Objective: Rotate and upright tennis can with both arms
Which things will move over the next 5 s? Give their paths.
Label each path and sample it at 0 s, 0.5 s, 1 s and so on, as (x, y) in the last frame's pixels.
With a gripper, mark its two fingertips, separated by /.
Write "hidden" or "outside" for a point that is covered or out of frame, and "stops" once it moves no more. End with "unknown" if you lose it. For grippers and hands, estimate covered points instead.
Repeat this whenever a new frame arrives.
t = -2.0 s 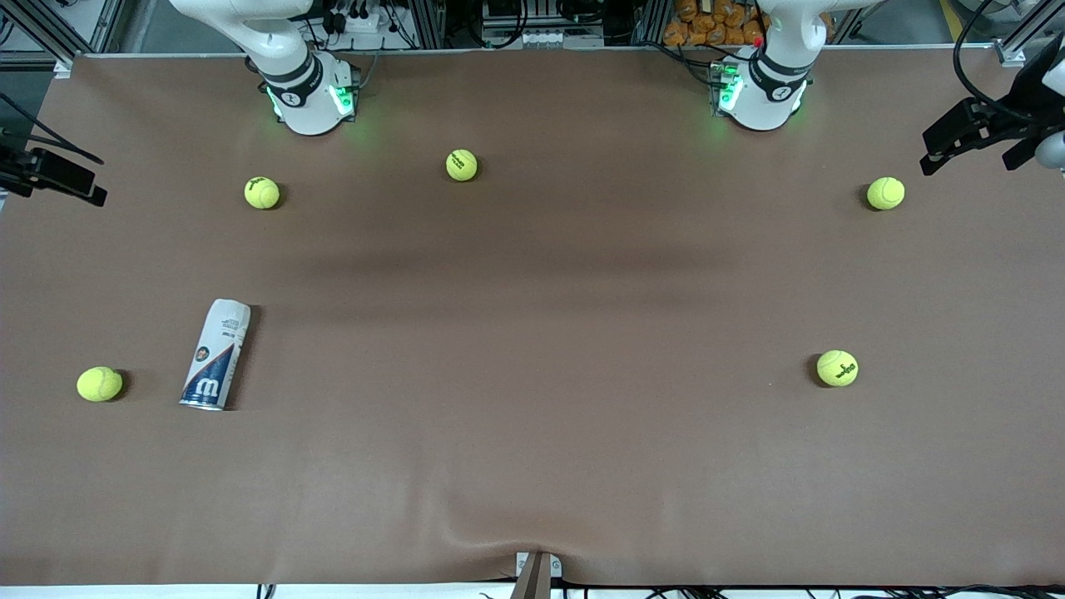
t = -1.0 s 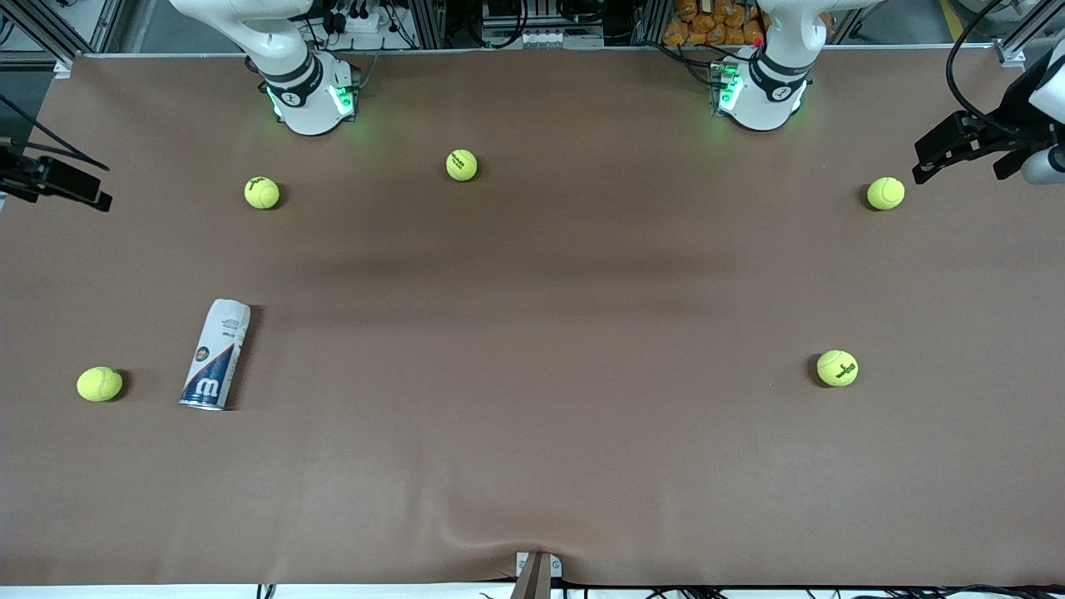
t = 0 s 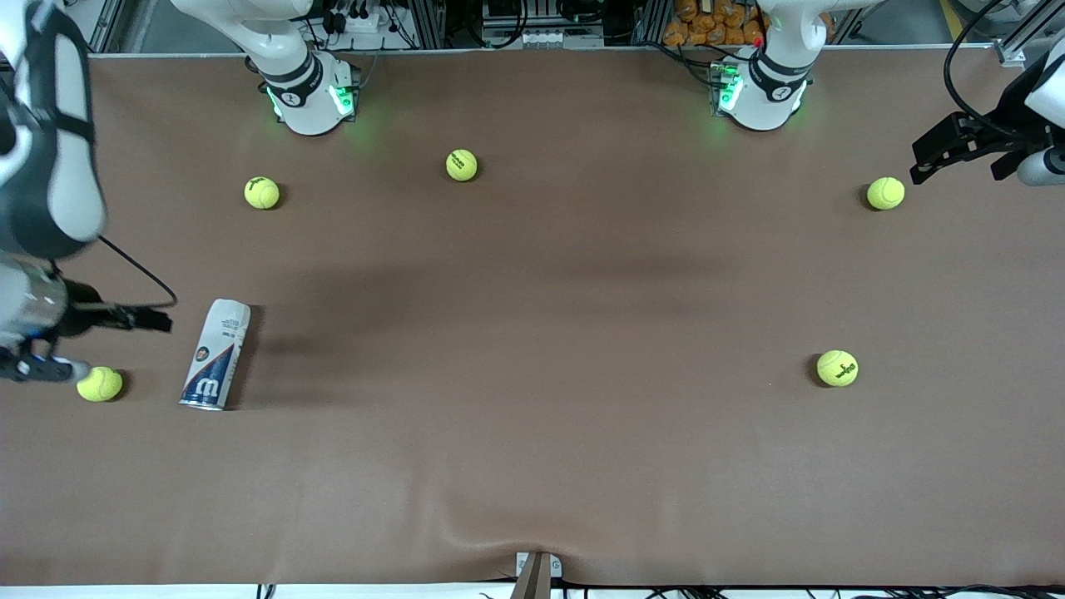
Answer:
white and blue tennis can: (216, 354) (216, 354) (216, 354) (218, 354) (229, 367) (292, 379) (410, 362) (479, 345) (509, 344) (524, 354) (525, 349)
robot's left gripper: (916, 179)/(991, 174) (915, 179)/(990, 174) (912, 183)/(985, 178) (910, 185)/(983, 180) (910, 185)/(983, 180) (908, 187)/(982, 182) (904, 186)/(978, 182) (906, 186)/(980, 182) (889, 198)/(958, 195) (823, 217)/(881, 218) (747, 265)/(788, 263)
robot's right gripper: (112, 322)/(167, 326) (151, 363)/(201, 363) (182, 356)/(227, 356) (198, 352)/(238, 352) (211, 366)/(243, 361) (268, 398)/(297, 370) (395, 384)/(406, 347) (504, 350)/(504, 320) (517, 347)/(517, 318) (509, 359)/(516, 323) (408, 374)/(442, 334)

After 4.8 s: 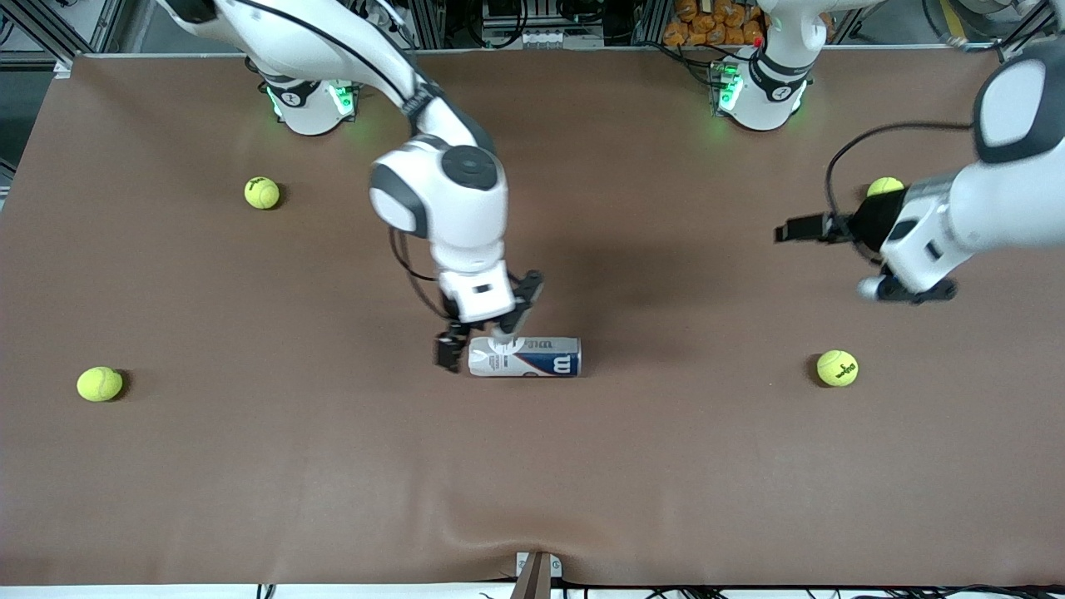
white and blue tennis can: (524, 356) (526, 338) (526, 307) (526, 301) (526, 309) (526, 323) (526, 324) (526, 324) (523, 334) (516, 328) (525, 316)
robot's left gripper: (780, 234)/(828, 235) (693, 293)/(724, 284) (627, 312)/(652, 299) (599, 312)/(621, 299) (589, 308)/(604, 300) (586, 318)/(599, 311) (574, 322)/(583, 316) (558, 321)/(560, 319) (556, 337)/(556, 336) (549, 337)/(550, 336) (555, 323)/(556, 322)
robot's right gripper: (457, 369)/(480, 330) (280, 370)/(339, 334) (63, 266)/(144, 247) (42, 189)/(112, 190) (29, 188)/(96, 193) (46, 193)/(113, 195) (43, 197)/(110, 199) stops

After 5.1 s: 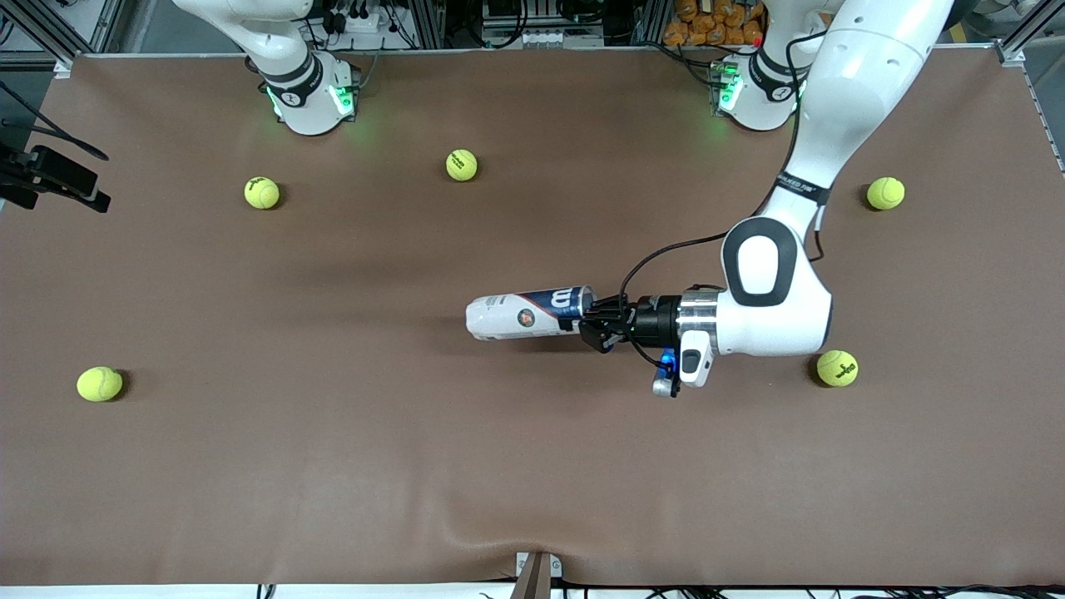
white and blue tennis can: (529, 313) (540, 302) (546, 291) (550, 283) stops
robot's left gripper: (559, 322)/(560, 321) (561, 315)/(562, 314) (548, 294)/(550, 292) (550, 283)/(552, 281) (547, 272)/(549, 271) (541, 265)/(542, 264) (541, 268)/(545, 266) (520, 273)/(557, 260) (533, 264)/(584, 244) (617, 254)/(675, 230) (782, 240)/(848, 218)

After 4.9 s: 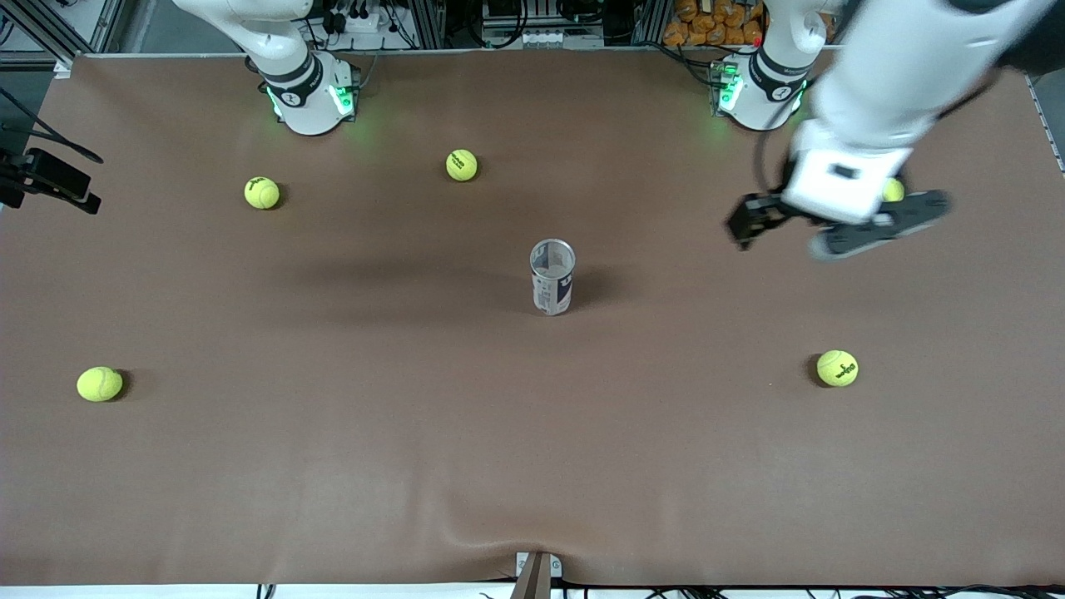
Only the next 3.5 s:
robot's left gripper: (745, 243)/(809, 220) (907, 237)/(979, 221) (940, 237)/(1012, 224) (937, 236)/(1010, 224) (938, 235)/(1010, 222) (935, 233)/(1008, 222) (917, 215)/(992, 206) (930, 198)/(1005, 188)

